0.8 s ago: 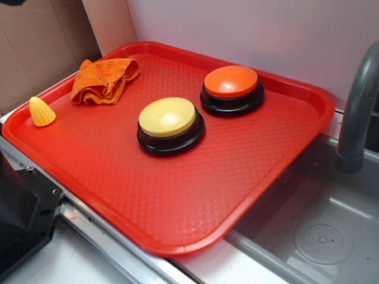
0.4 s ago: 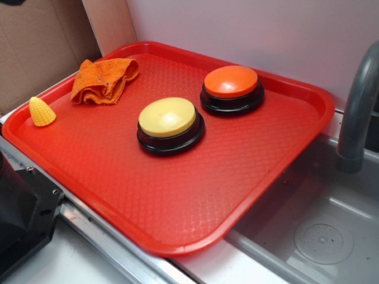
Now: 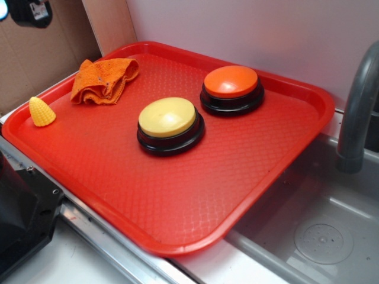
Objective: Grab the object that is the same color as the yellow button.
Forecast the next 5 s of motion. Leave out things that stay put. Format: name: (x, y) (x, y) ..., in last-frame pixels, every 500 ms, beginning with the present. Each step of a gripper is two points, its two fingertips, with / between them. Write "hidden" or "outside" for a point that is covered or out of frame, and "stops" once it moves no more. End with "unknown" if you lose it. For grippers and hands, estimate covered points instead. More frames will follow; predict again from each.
yellow toy corn: (42, 112) (42, 112) (42, 112) (42, 112) (43, 112) (47, 109) (51, 106) (54, 104) stops
robot's right gripper: (3, 21)/(39, 26) outside/(25, 52) outside/(17, 84) (9, 113)/(53, 107) (20, 110)/(61, 107) (33, 107)/(69, 111) (36, 112)/(60, 114) (42, 112)/(53, 113) (27, 75)/(43, 74) (36, 88)/(63, 93) (46, 105)/(70, 111)

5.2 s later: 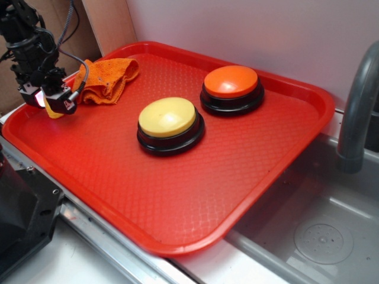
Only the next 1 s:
yellow toy corn: (54, 104) (46, 85) (32, 33)
robot's right gripper: (48, 106)/(68, 111) (46, 93)/(64, 98) (30, 39)/(50, 43)

